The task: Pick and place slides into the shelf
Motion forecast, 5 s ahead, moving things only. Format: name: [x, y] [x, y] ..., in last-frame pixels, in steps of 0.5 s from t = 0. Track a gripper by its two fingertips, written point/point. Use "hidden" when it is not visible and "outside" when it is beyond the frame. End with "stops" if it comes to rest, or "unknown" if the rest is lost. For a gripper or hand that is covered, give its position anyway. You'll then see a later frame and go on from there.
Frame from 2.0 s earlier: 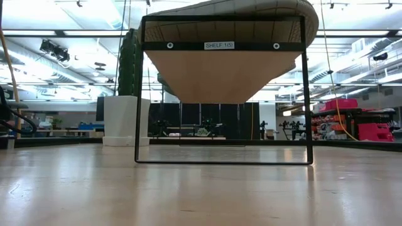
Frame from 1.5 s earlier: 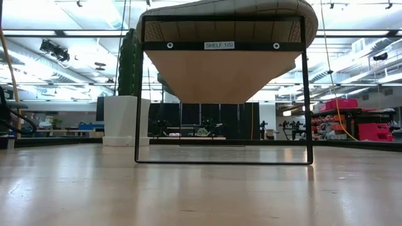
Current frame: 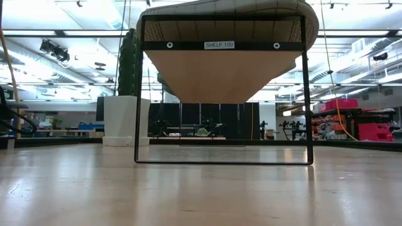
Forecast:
robot's left gripper: outside outside outside outside outside outside [153, 8]/[153, 7] [127, 10]/[127, 9] [125, 28]/[125, 28] [125, 21]/[125, 21] [111, 23]/[111, 22]
robot's right gripper: [279, 44]/[278, 45] [289, 35]/[286, 39] [300, 12]/[298, 18] outside/[318, 3] outside outside [276, 8]/[277, 14] [260, 25]/[262, 30] [254, 25]/[257, 30] stops

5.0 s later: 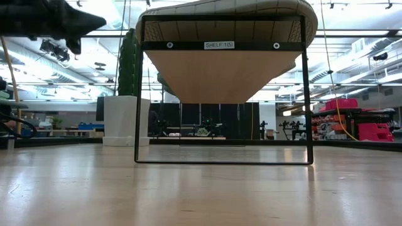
robot's left gripper: [111, 23]/[111, 22] [108, 40]/[108, 40] [110, 46]/[110, 46] [110, 53]/[110, 53] [109, 59]/[109, 58] stops
robot's right gripper: [251, 26]/[255, 31] [247, 33]/[251, 38] [247, 33]/[251, 38] [250, 34]/[253, 38] [257, 26]/[257, 26] [308, 38]/[308, 38] [337, 60]/[337, 60] [326, 72]/[326, 72] [312, 87]/[312, 87] [311, 74]/[311, 74] [319, 74]/[319, 74]

